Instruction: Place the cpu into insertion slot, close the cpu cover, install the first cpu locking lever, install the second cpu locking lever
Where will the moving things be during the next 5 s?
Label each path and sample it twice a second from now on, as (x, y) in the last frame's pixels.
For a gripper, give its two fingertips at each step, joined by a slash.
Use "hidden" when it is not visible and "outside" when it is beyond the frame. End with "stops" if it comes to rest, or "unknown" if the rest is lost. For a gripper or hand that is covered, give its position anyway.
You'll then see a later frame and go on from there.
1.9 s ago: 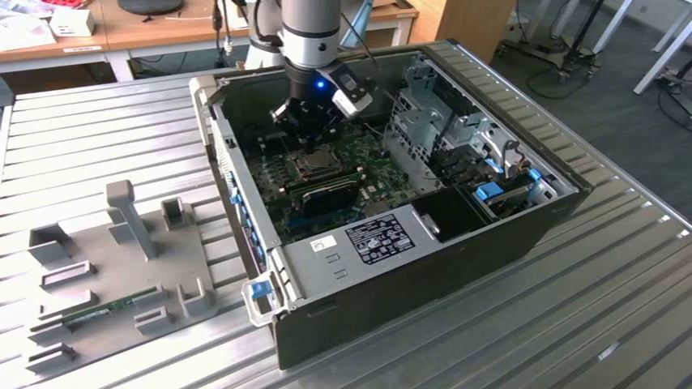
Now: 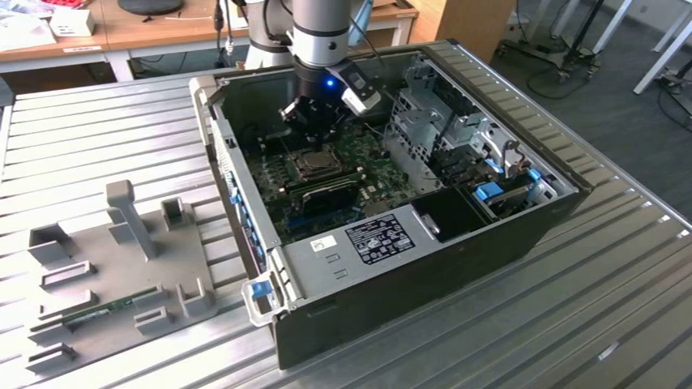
gripper: (318, 148)/(318, 148) (315, 149)/(315, 149) (313, 149)/(313, 149) (313, 150)/(313, 150) (313, 150)/(313, 150) (311, 150)/(311, 150) (307, 151)/(307, 151) stops

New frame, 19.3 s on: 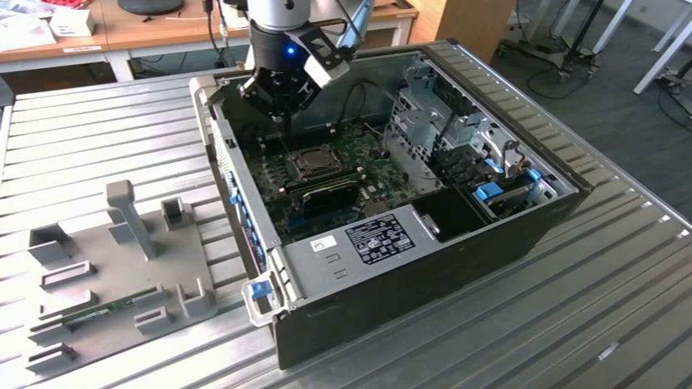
gripper: (288, 132)/(287, 132) (284, 134)/(284, 134) (280, 135)/(280, 135) (277, 132)/(277, 133) (276, 132)/(276, 132) stops

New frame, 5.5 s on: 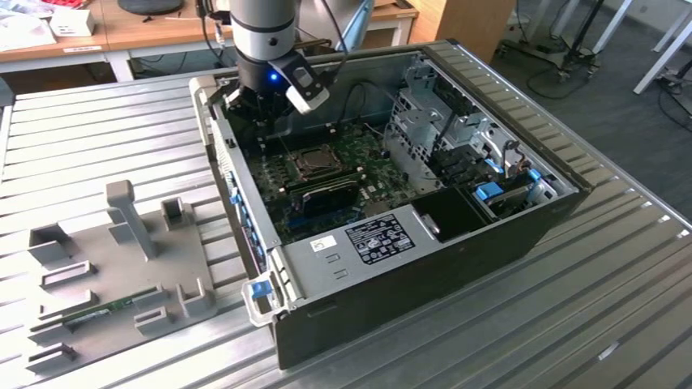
thin metal cpu locking lever: (284, 144) (284, 144) (284, 144) (287, 141) (294, 140) (304, 140) stops
gripper: (271, 132)/(271, 132) (271, 131)/(271, 131) (274, 130)/(274, 130) (281, 129)/(281, 129) (288, 127)/(288, 127) (292, 126)/(292, 126) stops

